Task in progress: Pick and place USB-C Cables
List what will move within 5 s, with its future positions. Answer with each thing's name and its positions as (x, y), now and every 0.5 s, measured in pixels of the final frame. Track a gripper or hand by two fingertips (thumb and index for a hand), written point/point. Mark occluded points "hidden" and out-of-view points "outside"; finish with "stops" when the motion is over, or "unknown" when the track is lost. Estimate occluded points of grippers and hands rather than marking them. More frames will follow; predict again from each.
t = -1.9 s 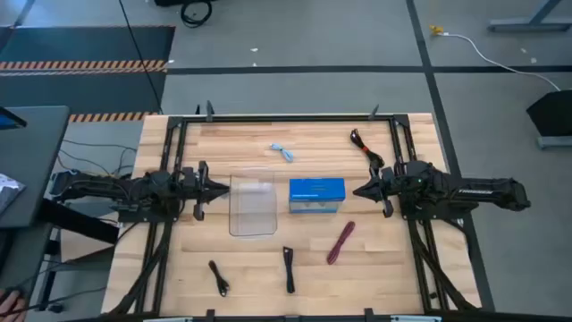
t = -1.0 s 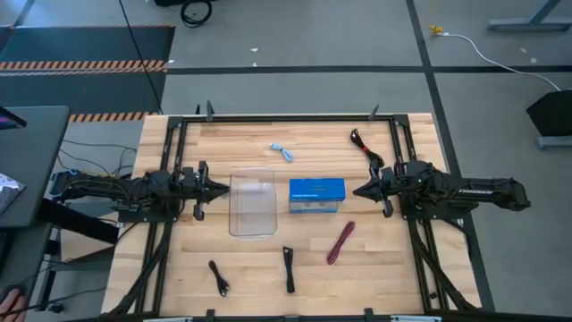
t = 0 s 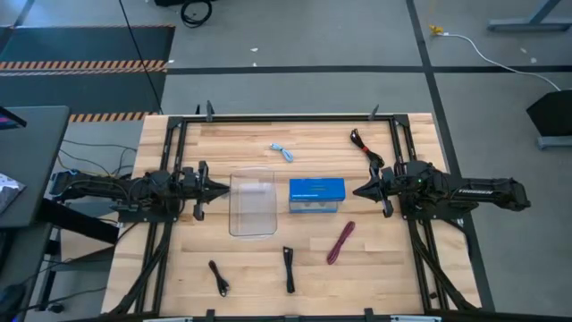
robot's left gripper: (230, 188)/(230, 190) (230, 188)/(230, 190) (228, 183)/(228, 186) (228, 183)/(227, 185) (229, 187)/(229, 189) (229, 186)/(229, 188) (224, 176)/(224, 183) (215, 161)/(217, 171) (214, 169)/(214, 180) (213, 168)/(211, 179) (213, 174)/(210, 186)
robot's right gripper: (353, 193)/(353, 192) (353, 193)/(353, 192) (353, 193)/(353, 192) (353, 193)/(353, 192) (353, 193)/(353, 192) (353, 193)/(353, 192) (355, 186)/(355, 185) (357, 181)/(357, 180) (357, 185)/(355, 177) (356, 190)/(353, 176) (354, 193)/(351, 180)

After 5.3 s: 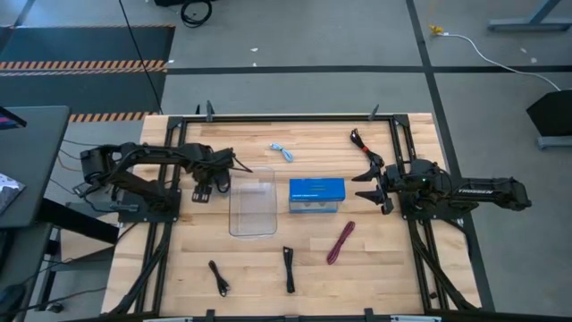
gray coiled cable: (214, 185) (214, 185) (219, 173) (225, 159) (230, 146) (248, 191) (254, 211) stops
robot's left gripper: (211, 179)/(208, 190) (209, 179)/(208, 188) (205, 181)/(205, 183) (192, 157)/(192, 158) (219, 146)/(219, 148) (239, 184)/(238, 186) (250, 198)/(248, 200) (257, 197)/(255, 198) (258, 199)/(256, 200) stops

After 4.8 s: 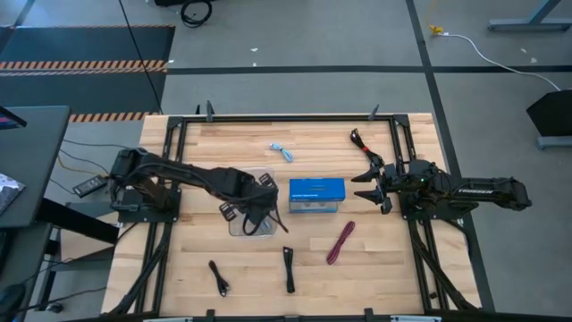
small black coiled cable: (219, 278) (219, 278) (219, 278) hidden hidden hidden hidden hidden hidden hidden (253, 198)
robot's left gripper: (260, 196)/(254, 200) (248, 214)/(242, 219) (236, 245)/(230, 251) (225, 266)/(218, 272) (218, 271)/(212, 277) (222, 268)/(216, 273) (221, 271)/(220, 272) (233, 260)/(232, 262) (243, 218)/(242, 219) (248, 193)/(247, 194) (250, 187)/(250, 188)

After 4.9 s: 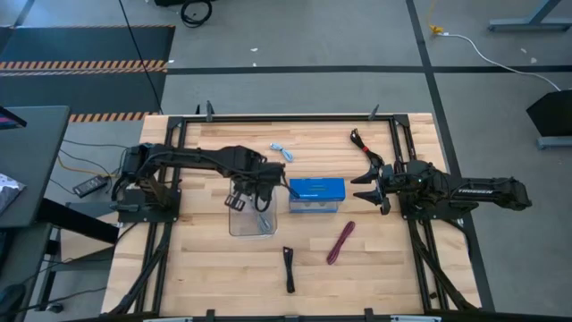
black cable with red strap: (366, 149) (366, 149) (366, 149) (366, 149) (366, 149) (366, 149) (366, 149) (366, 149) (366, 149) (367, 149) (364, 138)
robot's left gripper: (250, 186)/(250, 187) (252, 186)/(248, 193) (257, 194)/(252, 203) (280, 227)/(273, 236) (282, 244)/(275, 254) (280, 238)/(276, 250) (277, 228)/(274, 240) (266, 230)/(264, 241) (262, 233)/(260, 245) stops
robot's right gripper: (353, 194)/(350, 182) (353, 194)/(350, 182) (353, 194)/(350, 182) (353, 194)/(350, 182) (353, 193)/(350, 181) (353, 165)/(356, 152) (347, 144)/(354, 134) (358, 146)/(365, 138) (365, 157)/(371, 149) (366, 159)/(371, 153) (365, 150)/(366, 149)

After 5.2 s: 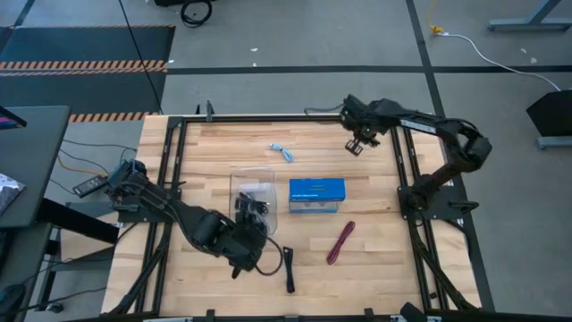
black cable with red strap: (362, 131) (342, 123) (322, 142) (303, 157) (284, 171) (275, 178) (274, 180) (267, 182) (251, 185) (251, 189) (253, 194)
robot's left gripper: (259, 222)/(258, 234) (268, 186)/(268, 196) (281, 172)/(281, 179) (249, 155)/(250, 162) (251, 164)/(250, 174) (260, 163)/(260, 180) (266, 168)/(265, 179) (259, 171)/(259, 172) (249, 172)/(249, 173) (242, 186)/(242, 186) (246, 191)/(248, 194)
robot's right gripper: (360, 137)/(361, 136) (345, 131)/(345, 130) (327, 152)/(327, 151) (319, 159)/(319, 158) (286, 180)/(286, 179) (276, 187)/(276, 186) (275, 191)/(275, 188) (279, 191)/(277, 182) (292, 182)/(290, 172) stops

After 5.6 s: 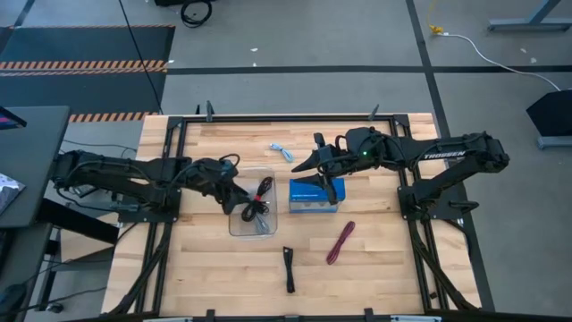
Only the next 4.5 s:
human hand: outside outside outside outside (284, 320)/(250, 313) (293, 320)/(256, 315) outside (298, 318)/(263, 317) (301, 316)/(265, 312) (302, 315)/(266, 309)
robot's left gripper: (249, 194)/(251, 200) (249, 163)/(252, 171) (247, 128)/(250, 135) (261, 125)/(262, 132) (275, 131)/(274, 138) (281, 145)/(279, 151) (282, 151)/(280, 157) (281, 150)/(279, 156) (282, 148)/(281, 154) (283, 146)/(281, 152)
robot's right gripper: (294, 181)/(292, 172) (299, 143)/(302, 135) (308, 130)/(311, 123) (315, 136)/(319, 130) (326, 135)/(329, 129) (338, 132)/(342, 126) (339, 143)/(342, 137) (338, 146)/(340, 140) stops

